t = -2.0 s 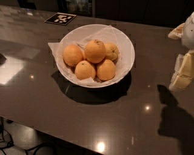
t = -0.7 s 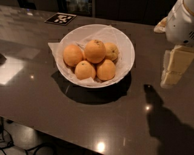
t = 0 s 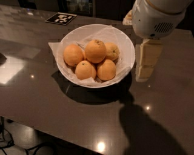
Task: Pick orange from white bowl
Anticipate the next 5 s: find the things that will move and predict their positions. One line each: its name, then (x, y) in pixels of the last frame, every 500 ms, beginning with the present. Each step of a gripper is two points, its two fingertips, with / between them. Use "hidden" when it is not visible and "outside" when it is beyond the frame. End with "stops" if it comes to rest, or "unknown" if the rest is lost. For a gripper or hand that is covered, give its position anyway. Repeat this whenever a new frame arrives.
robot gripper: (141, 80)/(124, 23) (127, 73)/(107, 16) (119, 66)/(101, 11) (110, 59)/(94, 9) (105, 57)/(93, 14) (103, 56)/(96, 23) (104, 57)/(99, 29) (103, 60)/(98, 34) (102, 61)/(99, 39) (102, 61)/(99, 41) (102, 60)/(99, 40)

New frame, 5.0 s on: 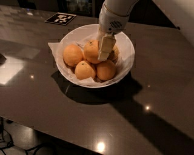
robot gripper: (102, 60)/(99, 40) (104, 52)/(101, 40) (103, 45)/(101, 40) (104, 47)/(101, 37) (107, 54)/(101, 29) (110, 61)/(101, 21) (112, 65)/(101, 16) (111, 63)/(102, 18) (110, 60)/(103, 20) (108, 61)/(103, 26) (106, 61)/(102, 32)

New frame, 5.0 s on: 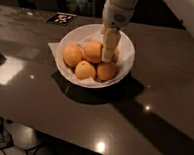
robot gripper: (106, 61)/(102, 32) (104, 62)/(101, 36) (102, 63)/(100, 40) (101, 64)/(99, 42) (100, 62)/(99, 42) (100, 61)/(100, 42) (102, 58)/(101, 41) (102, 58)/(101, 40) (102, 57)/(101, 40) (101, 57)/(101, 39) (104, 62)/(102, 36)

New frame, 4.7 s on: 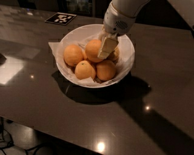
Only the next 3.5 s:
robot gripper: (101, 58)/(101, 39) (105, 64)/(102, 34) (105, 66)/(100, 32) (102, 66)/(96, 32) (100, 66)/(94, 37) (97, 65)/(94, 41) (96, 63)/(95, 43) (97, 60)/(95, 39)

